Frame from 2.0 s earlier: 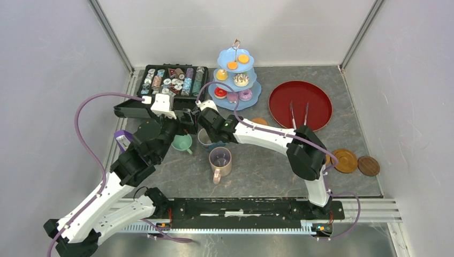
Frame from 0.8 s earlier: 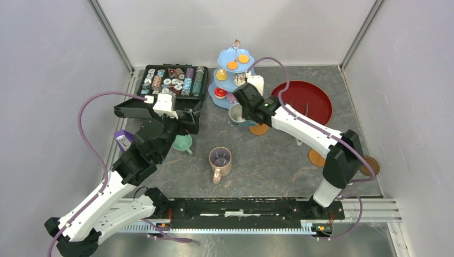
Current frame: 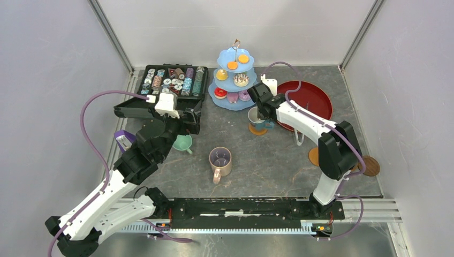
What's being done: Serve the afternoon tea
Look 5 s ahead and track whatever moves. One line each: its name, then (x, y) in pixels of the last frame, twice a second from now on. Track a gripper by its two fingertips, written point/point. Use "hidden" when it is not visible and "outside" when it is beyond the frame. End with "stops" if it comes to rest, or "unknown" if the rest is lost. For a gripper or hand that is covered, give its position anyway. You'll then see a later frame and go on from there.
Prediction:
light wooden coaster: (319, 157) (319, 157) (319, 157) (319, 157) (319, 157) (319, 157) (315, 156) (302, 154) (274, 150) (256, 147) (250, 146)
brown wooden saucer: (344, 160) (344, 160) hidden (344, 160) (344, 160) (343, 160) (339, 160) (325, 159) (297, 156) (277, 155) (274, 149)
robot's right gripper: (267, 115)/(267, 115) (267, 111)/(267, 111) (265, 111)/(266, 111) (262, 107)/(276, 105) (307, 129)/(323, 132) (343, 157)/(350, 165) (345, 164)/(346, 165) (322, 160)/(323, 161) (295, 159)/(296, 159) (272, 156)/(273, 157) (269, 144)/(270, 145)

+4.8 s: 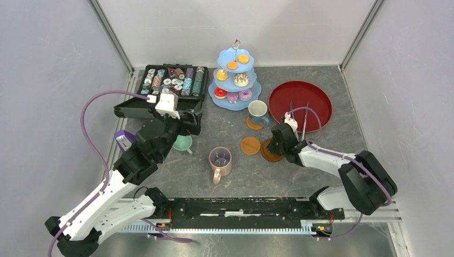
tall pink mug: (221, 162) (221, 162) (221, 162) (221, 162) (221, 162) (222, 162) (252, 137) (271, 136) (276, 135) stops
robot's right gripper: (268, 147)/(270, 148) (270, 139)/(273, 140) (266, 142)/(278, 142) (231, 147)/(247, 141) (223, 157)/(232, 151) (230, 151)/(230, 151) (262, 129)/(262, 129) (284, 130)/(284, 130) stops

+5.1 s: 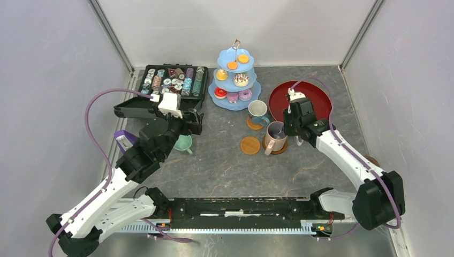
mint green cup: (182, 143) (182, 143) (182, 143) (182, 143) (182, 143) (182, 143) (182, 143) (182, 143) (182, 142) (186, 141) (205, 138)
light wooden coaster: (250, 146) (250, 146) (250, 146) (250, 146) (244, 141) (239, 136) stops
robot's right gripper: (283, 129)/(287, 129) (268, 117)/(280, 114) (246, 138)/(250, 136) (250, 146)/(250, 146) (238, 134)/(238, 134) (231, 127)/(234, 126) (204, 133)/(216, 129) (189, 155)/(199, 149) (188, 155)/(195, 149) (189, 152)/(194, 147) (201, 153)/(202, 152)

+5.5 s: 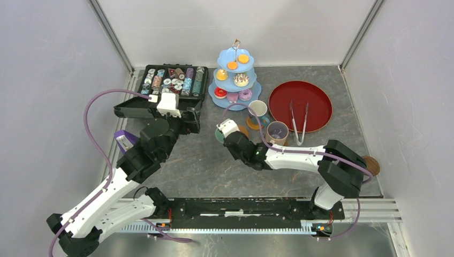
mint green cup: (225, 134) (234, 129) (236, 128) stops
robot's left gripper: (176, 109)/(199, 111) (178, 109)/(201, 112) (178, 109)/(201, 112) (179, 110)/(202, 113) (179, 109)/(202, 113) (180, 105)/(202, 110) (183, 107)/(205, 112) stops
robot's right gripper: (233, 146)/(234, 146) (242, 140)/(244, 140) (242, 141)/(244, 141) (240, 138)/(250, 133) (274, 116)/(296, 113) (346, 137)/(351, 142) (360, 163)/(360, 163) (362, 166)/(362, 166) (365, 167)/(365, 167) (362, 163)/(362, 163) (354, 161)/(354, 161)

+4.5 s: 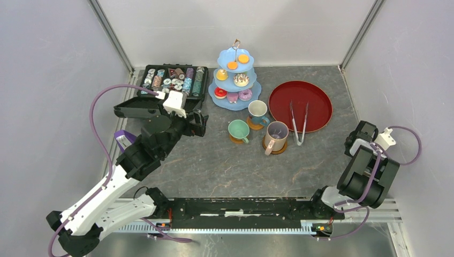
dark wooden coaster: hidden hidden (328, 149) (320, 155) (317, 157) (306, 161) (290, 164) (277, 165) (264, 166) (258, 166) (258, 166)
robot's left gripper: (185, 109)/(207, 115) (184, 110)/(207, 115) (184, 110)/(206, 115) (183, 111)/(205, 116) (183, 111)/(205, 116) (183, 111)/(205, 116) (184, 111)/(206, 116) (183, 110)/(205, 116) (181, 110)/(203, 115) (180, 110)/(202, 115) (166, 110)/(190, 111)
robot's right gripper: (362, 163)/(362, 163) (354, 161)/(354, 161) (320, 151)/(320, 151) (305, 154)/(310, 157) (313, 159)/(313, 159) (298, 161)/(298, 161) (279, 176)/(279, 176) (257, 175)/(257, 175) (249, 163)/(249, 163) (249, 156)/(249, 156) (206, 152)/(216, 144)

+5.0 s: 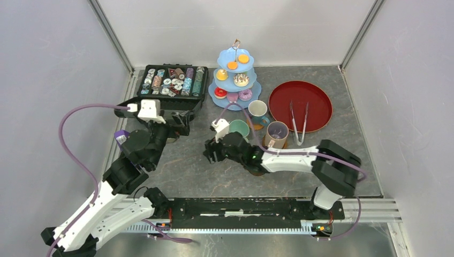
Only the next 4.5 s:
small olive cup: (170, 136) (170, 136) (170, 136) (170, 136) (179, 141) (201, 152) (224, 164) (239, 165) (247, 165) (255, 165)
robot's left gripper: (166, 110)/(189, 111) (158, 111)/(182, 110) (155, 111)/(178, 109) (155, 112)/(179, 110) (156, 112)/(179, 110) (157, 111)/(181, 110) (161, 111)/(185, 111) (165, 111)/(188, 111) stops
robot's right gripper: (203, 153)/(214, 144) (178, 150)/(191, 147) (173, 140)/(185, 141) (171, 132)/(179, 135) (178, 135)/(180, 135) (192, 142)/(193, 142) (224, 158)/(225, 158) (260, 158)/(260, 158) (262, 159)/(262, 159) (259, 161)/(264, 157)

